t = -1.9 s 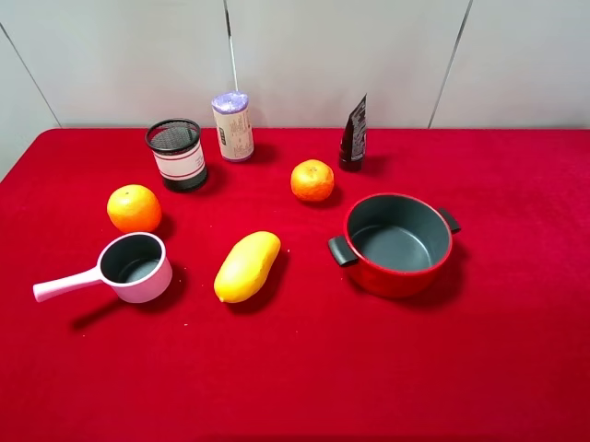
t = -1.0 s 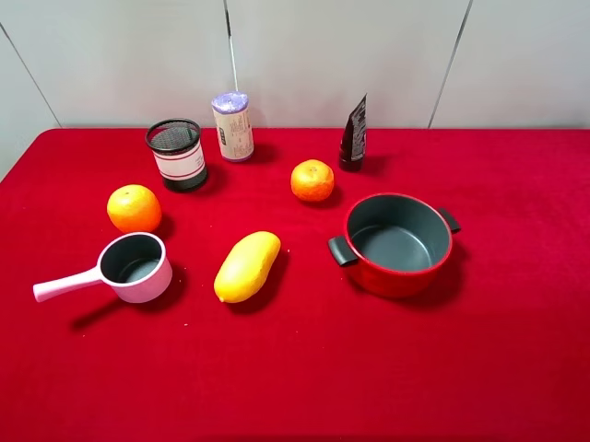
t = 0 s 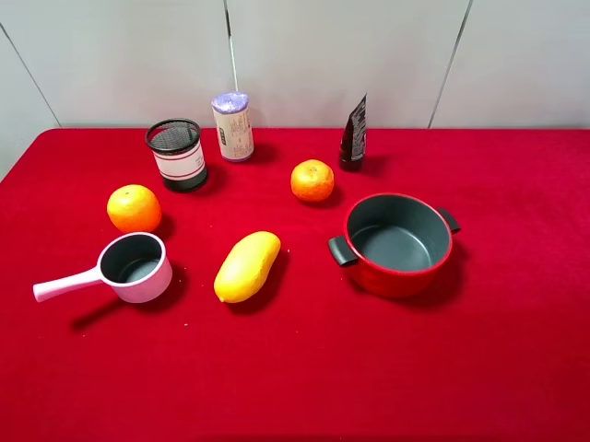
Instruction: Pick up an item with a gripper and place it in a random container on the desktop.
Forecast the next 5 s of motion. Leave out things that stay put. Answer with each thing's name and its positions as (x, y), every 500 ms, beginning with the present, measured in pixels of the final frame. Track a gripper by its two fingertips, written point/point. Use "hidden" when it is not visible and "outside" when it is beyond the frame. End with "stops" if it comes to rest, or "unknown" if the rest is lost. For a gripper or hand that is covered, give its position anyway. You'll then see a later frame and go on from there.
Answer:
black robot gripper: outside outside outside outside (31, 157)/(37, 146) (116, 94)/(123, 83) (195, 63)/(203, 52) (266, 66)/(274, 56) (317, 78)/(326, 70) (337, 96)/(348, 87) (342, 115)/(357, 104)

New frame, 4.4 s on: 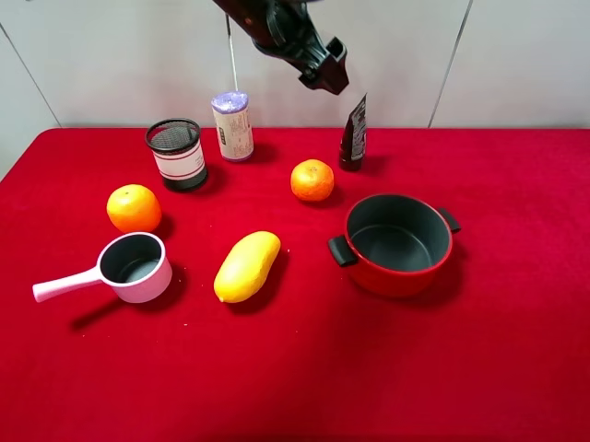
black cosmetic tube: (353, 137) (353, 137) (353, 137) (353, 137) (353, 137) (355, 137) (358, 136) (358, 135) (357, 129) (348, 118) (317, 99)
black robot gripper: (336, 92)/(346, 84) (341, 111)/(355, 100) (346, 130)/(364, 117) (351, 149)/(373, 134) (352, 153)/(371, 140) (354, 154)/(367, 143) (355, 153)/(366, 144) (356, 152)/(366, 143) (361, 138)/(368, 129) (358, 114)/(363, 104) (328, 81)/(333, 71)

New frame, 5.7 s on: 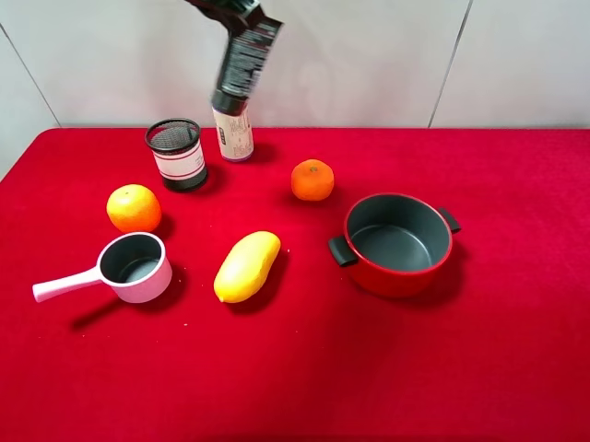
black cosmetic tube: (244, 65) (185, 64) (159, 80) (163, 87) (168, 93) (167, 97) (165, 88) (167, 89) (170, 111) (169, 128) (169, 144)
black robot gripper: (253, 27)/(259, 16) (186, 26)/(193, 14) (160, 57)/(166, 45) (164, 76)/(169, 63) (169, 94)/(171, 82) (167, 107)/(169, 94) (166, 101)/(168, 88) (168, 103)/(170, 90) (172, 114)/(175, 101) stops

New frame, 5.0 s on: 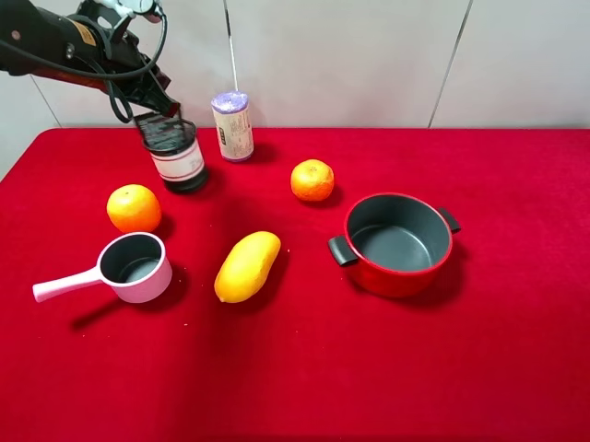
black robot gripper: (171, 114)/(176, 102) (168, 117)/(182, 101) (164, 120)/(189, 100) (162, 116)/(189, 95) (158, 105)/(186, 84) outside outside outside outside outside outside

